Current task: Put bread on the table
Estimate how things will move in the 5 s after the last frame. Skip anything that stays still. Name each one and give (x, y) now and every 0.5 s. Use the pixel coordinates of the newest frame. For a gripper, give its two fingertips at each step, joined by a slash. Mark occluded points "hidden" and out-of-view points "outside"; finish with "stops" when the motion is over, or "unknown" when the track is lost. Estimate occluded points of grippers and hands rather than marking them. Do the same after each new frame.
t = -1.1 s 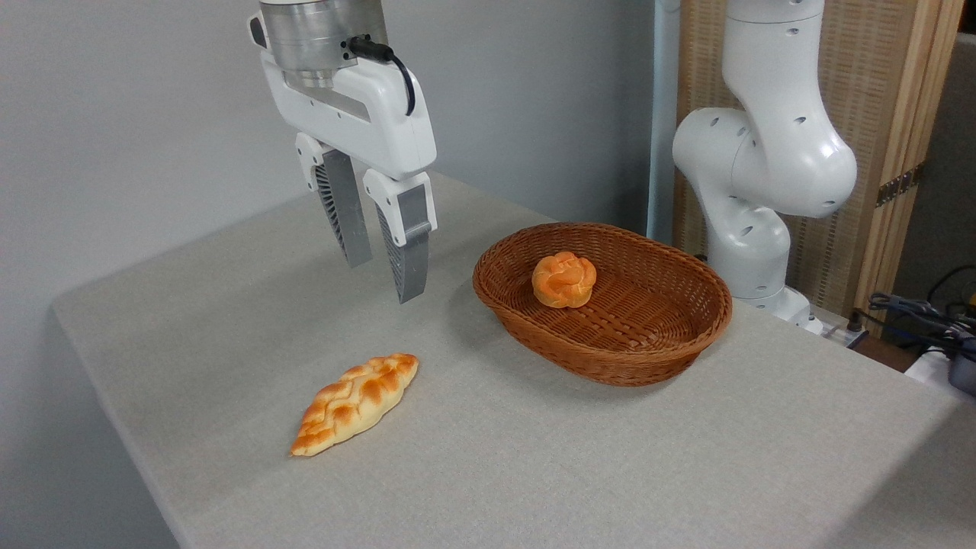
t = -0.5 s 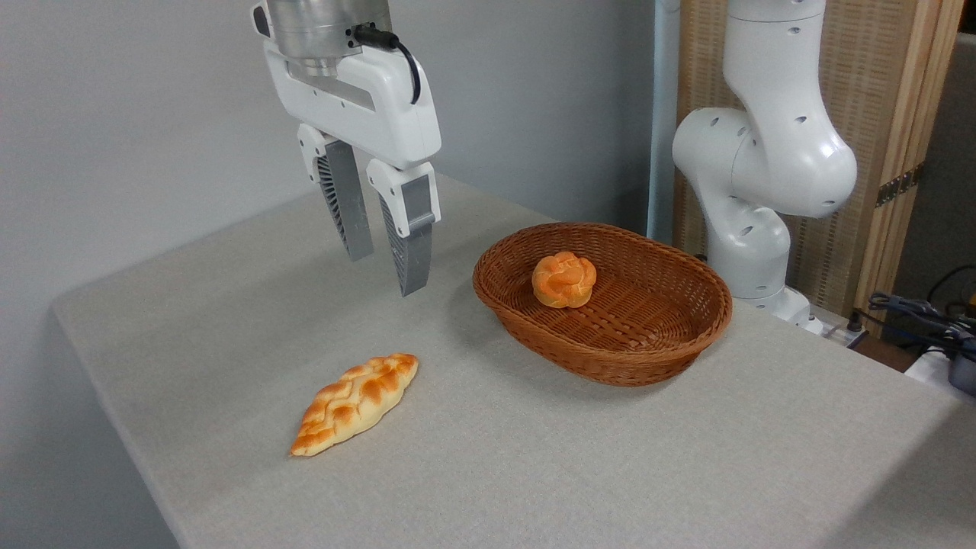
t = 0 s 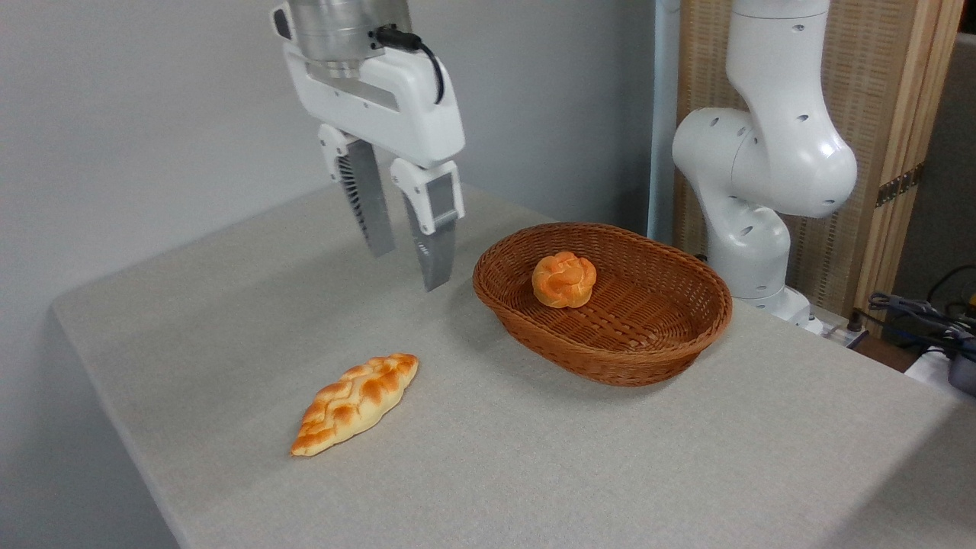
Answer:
round orange bread roll: (564, 281) (564, 281) (564, 281) (565, 281) (565, 282) (565, 282) (564, 281) (558, 257) (513, 274) (480, 332) (453, 399)
white gripper with gray fingers: (384, 253)/(438, 287) (485, 233)/(528, 267) (537, 224)/(566, 253) (543, 242)/(569, 267) (549, 259)/(572, 281) (553, 271)/(572, 289) (556, 273)/(569, 286) (551, 247)/(563, 258) (506, 260)/(522, 272) (472, 318)/(491, 333) (443, 384)/(465, 402)

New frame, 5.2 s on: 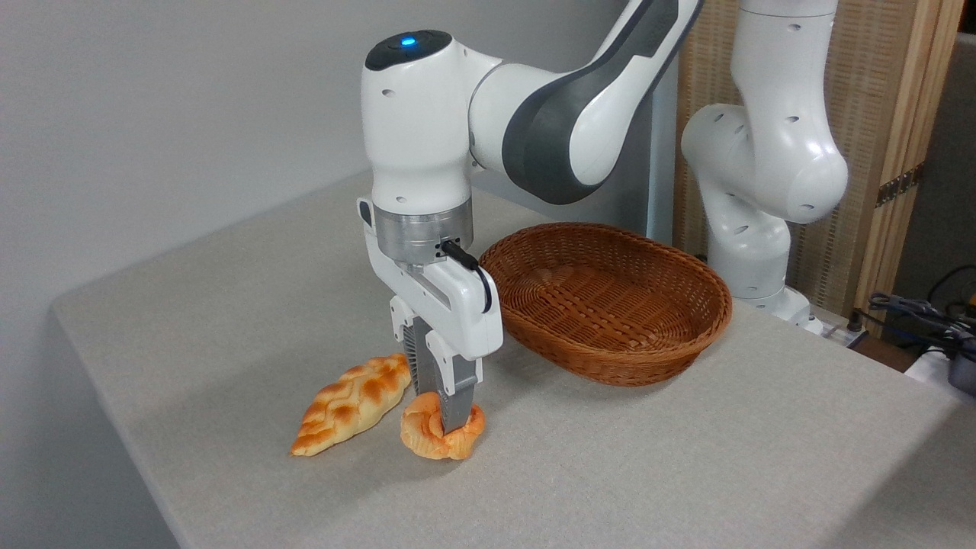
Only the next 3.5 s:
white gripper with gray fingers: (432, 410)/(454, 430) (411, 351)/(449, 380) (391, 292)/(443, 331) (371, 252)/(426, 291) stops

